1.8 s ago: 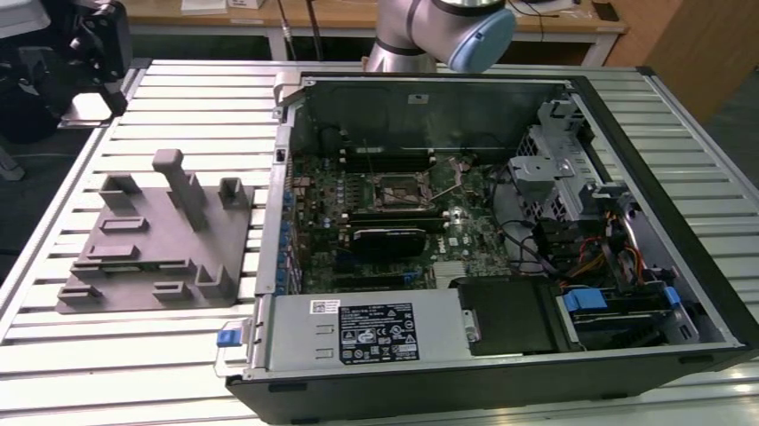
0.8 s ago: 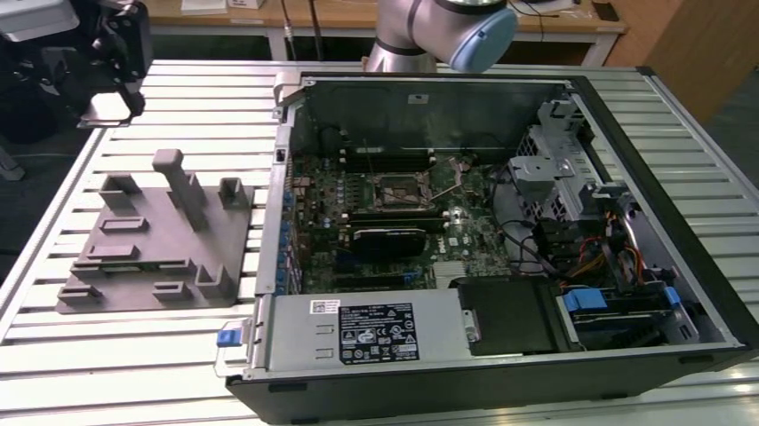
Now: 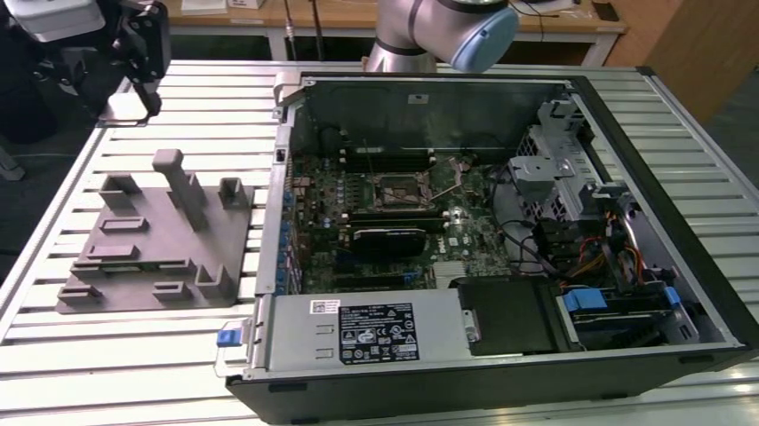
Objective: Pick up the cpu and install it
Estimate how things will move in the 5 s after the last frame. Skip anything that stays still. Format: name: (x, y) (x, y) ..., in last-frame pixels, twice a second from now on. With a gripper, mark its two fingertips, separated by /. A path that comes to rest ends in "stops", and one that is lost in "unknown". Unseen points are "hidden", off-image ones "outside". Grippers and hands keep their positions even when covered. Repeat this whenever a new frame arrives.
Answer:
silver square CPU: (125, 109) (135, 109) (146, 108) (156, 108) (167, 108) (180, 108) (192, 108) (205, 108) (218, 108) (231, 108) (244, 108)
gripper: (163, 127)/(118, 128) (173, 127)/(128, 128) (183, 127)/(139, 128) (194, 127)/(149, 128) (204, 127)/(160, 128) (215, 126)/(171, 128) (226, 126)/(182, 127) (237, 126)/(194, 127) (249, 126)/(206, 127) (261, 126)/(219, 127) (274, 126)/(231, 127)

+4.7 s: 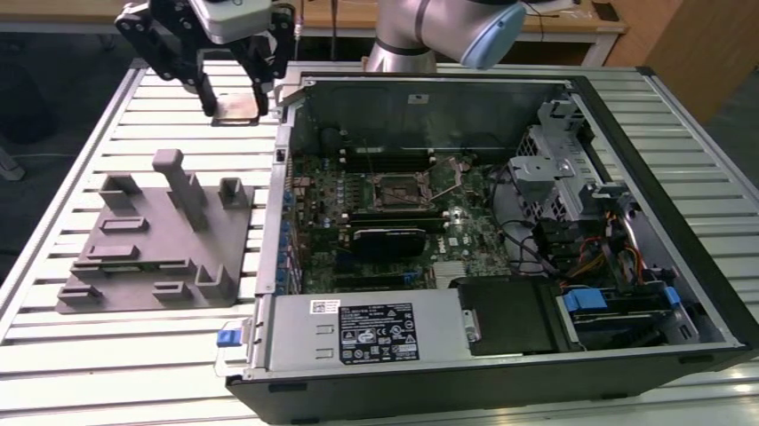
silver square CPU: (236, 108) (249, 108) (262, 108) (275, 108) (289, 108) (303, 108) (316, 108) (330, 108) (342, 108) (349, 110) (355, 111)
gripper: (267, 126)/(224, 127) (279, 126)/(236, 127) (291, 125)/(248, 127) (303, 125)/(261, 126) (316, 125)/(274, 126) (328, 125)/(286, 126) (340, 125)/(298, 126) (352, 124)/(311, 126) (365, 124)/(324, 126) (379, 126)/(338, 127) (383, 126)/(343, 127)

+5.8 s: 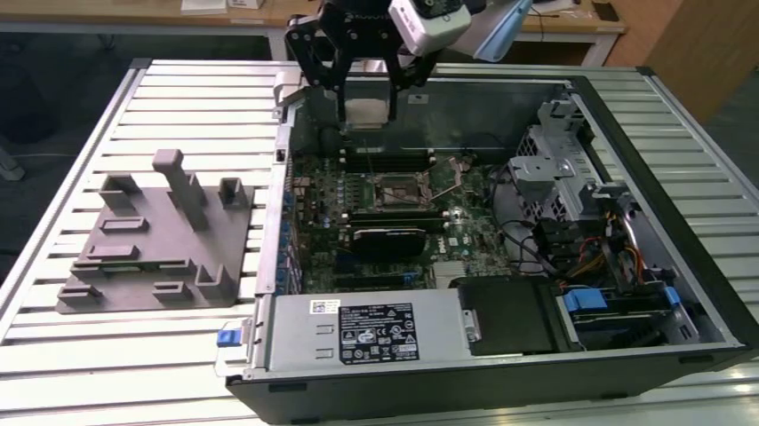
silver square CPU: (366, 114) (372, 118) (377, 122) (382, 126) (388, 131) (393, 136) (398, 139) (401, 142) (404, 144) (408, 146) (412, 148)
gripper: (387, 129)/(347, 130) (392, 132)/(352, 133) (396, 136)/(357, 137) (401, 141)/(363, 142) (406, 145)/(368, 147) (411, 150)/(373, 151) (415, 153)/(378, 154) (418, 155)/(381, 156) (422, 156)/(385, 157) (425, 158)/(389, 159) (428, 159)/(392, 160)

